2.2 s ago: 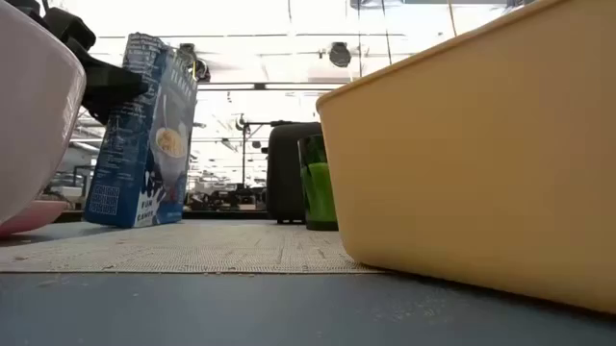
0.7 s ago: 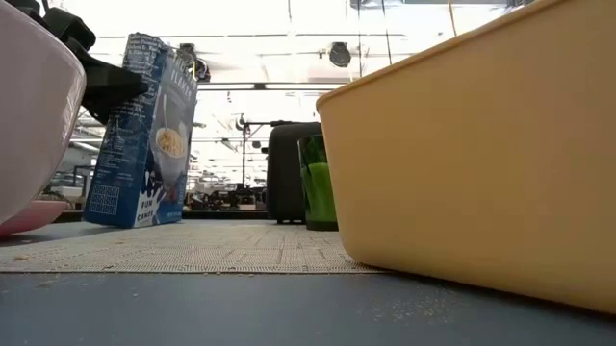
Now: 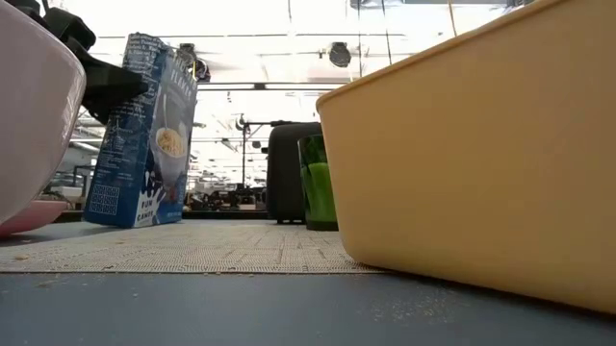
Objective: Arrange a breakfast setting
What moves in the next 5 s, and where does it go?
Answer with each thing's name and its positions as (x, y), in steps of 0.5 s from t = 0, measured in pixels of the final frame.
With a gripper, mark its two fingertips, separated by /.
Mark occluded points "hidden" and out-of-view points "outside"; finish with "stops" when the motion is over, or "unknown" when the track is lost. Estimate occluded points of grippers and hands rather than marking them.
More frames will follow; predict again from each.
robot's left gripper: (149, 89)/(143, 82) (149, 89)/(143, 81) (149, 89)/(143, 81) (144, 84)/(136, 75) (149, 73)/(133, 52) (151, 76)/(131, 51) (138, 98)/(119, 75) (114, 53)/(91, 14) outside outside outside

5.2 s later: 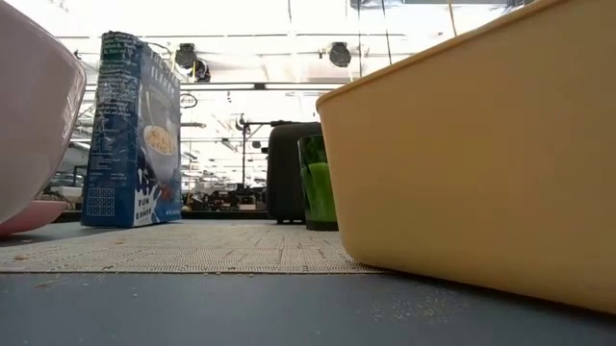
large pink bowl: (10, 120) (10, 120) (10, 120) (10, 120) (13, 119) (16, 118) (37, 121) (85, 132) (133, 142) (186, 162) (215, 178)
robot's left gripper: outside outside (96, 7)/outside (99, 86)/(31, 48) (80, 167)/outside (75, 167)/(26, 159) (38, 161)/(24, 158) (101, 117)/(93, 113) (184, 138)/(181, 136) (221, 152)/(221, 151) (229, 155)/(229, 154)

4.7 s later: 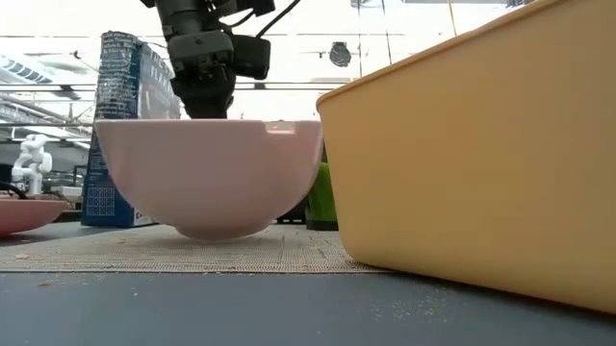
large pink bowl: (211, 176) (218, 179) (222, 177) stops
robot's left gripper: (226, 154)/(226, 154) (230, 157)/(230, 155) (231, 157)/(232, 155) (233, 158)/(234, 157) (234, 158)/(239, 156) (256, 113)/(263, 105) (217, 41)/(224, 28) (195, 27)/(208, 17) (182, 16)/(197, 5) (154, 43)/(170, 36) (142, 57)/(156, 50)

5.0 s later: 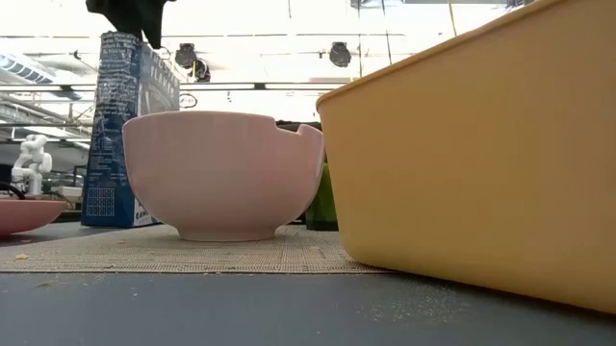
blue cereal box: (133, 132) (133, 132) (130, 132) (128, 132) (125, 123) (136, 96) (159, 65) (178, 53) (204, 38) (223, 26) (233, 20)
robot's left gripper: (142, 57)/(156, 50) (142, 52)/(147, 43) (120, 85)/(116, 81) (113, 92)/(110, 91) (113, 89)/(112, 89) (139, 53)/(139, 53) (159, 14)/(159, 14) outside outside outside outside
robot's right gripper: (476, 82)/(476, 82) (476, 82)/(476, 82) (476, 82)/(476, 82) (476, 82)/(476, 82) (476, 82)/(476, 82) (476, 82)/(476, 82) (476, 81)/(476, 81) (477, 79)/(475, 80) (479, 51)/(466, 78) (485, 43)/(466, 83) (476, 62)/(461, 104)

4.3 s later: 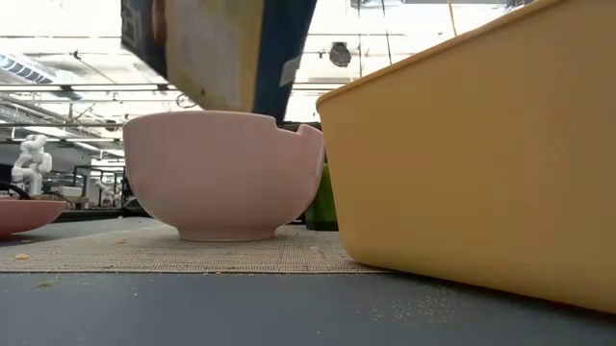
blue cereal box: (219, 29) (229, 22) (239, 16) (251, 12) (269, 13) (267, 14) (272, 10) (288, 4) stops
robot's right gripper: (479, 48)/(465, 84) (481, 55)/(464, 96) (474, 50)/(456, 96) (469, 33)/(445, 82) outside/(432, 36) outside/(422, 14) outside outside outside outside outside

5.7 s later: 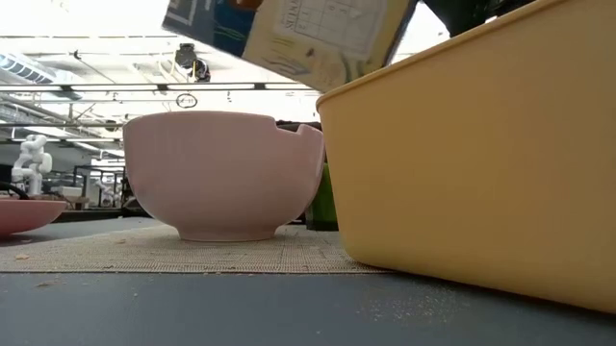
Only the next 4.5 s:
blue cereal box: (296, 2) (315, 0) (314, 0) (316, 0) (314, 0) (314, 0) (320, 0) (331, 2) (351, 5) (365, 11)
robot's right gripper: outside outside outside/(388, 12) outside/(367, 21) (369, 3)/(367, 19) (369, 6)/(367, 21) (377, 15)/(372, 30) (402, 11)/(386, 33) (427, 16)/(406, 42) (441, 18)/(419, 46)

